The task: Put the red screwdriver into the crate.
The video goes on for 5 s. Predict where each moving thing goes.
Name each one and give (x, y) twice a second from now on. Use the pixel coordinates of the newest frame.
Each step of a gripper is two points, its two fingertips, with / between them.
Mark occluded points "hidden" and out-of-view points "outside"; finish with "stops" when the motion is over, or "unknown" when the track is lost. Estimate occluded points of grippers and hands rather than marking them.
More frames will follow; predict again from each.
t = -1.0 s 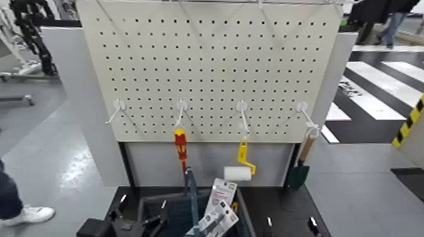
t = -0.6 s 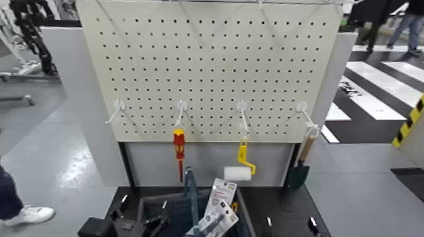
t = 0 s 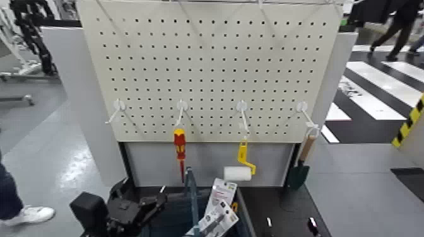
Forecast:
red and yellow screwdriver: (180, 151) (181, 151) (181, 151) (181, 151) (180, 151) (179, 150) (177, 149) (173, 148) (163, 150) (158, 169) (162, 193)
left gripper: (129, 178)/(165, 189) (134, 159)/(168, 169) (146, 144)/(176, 157) (157, 141)/(183, 152) (168, 138)/(190, 146) (172, 136)/(191, 143) (171, 135)/(187, 141) (168, 134)/(182, 139) (158, 135)/(174, 140) (150, 152)/(167, 156) (153, 177)/(170, 179)

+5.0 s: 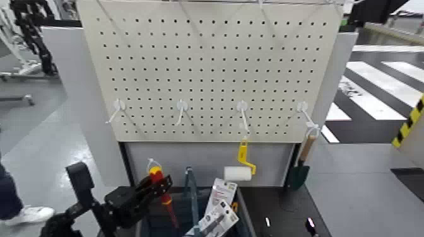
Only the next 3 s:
red and yellow screwdriver: (162, 193) (169, 208) (173, 214) (182, 236) hidden hidden hidden
gray tool in white blister pack: (214, 222) (214, 222) (214, 222) (212, 224) (210, 230) (209, 230) (201, 230)
left gripper: (153, 177)/(170, 179) (158, 195)/(174, 196) (163, 204)/(178, 205) (160, 197)/(175, 199) (136, 189)/(160, 193) (105, 195)/(141, 195) (105, 209)/(146, 210)

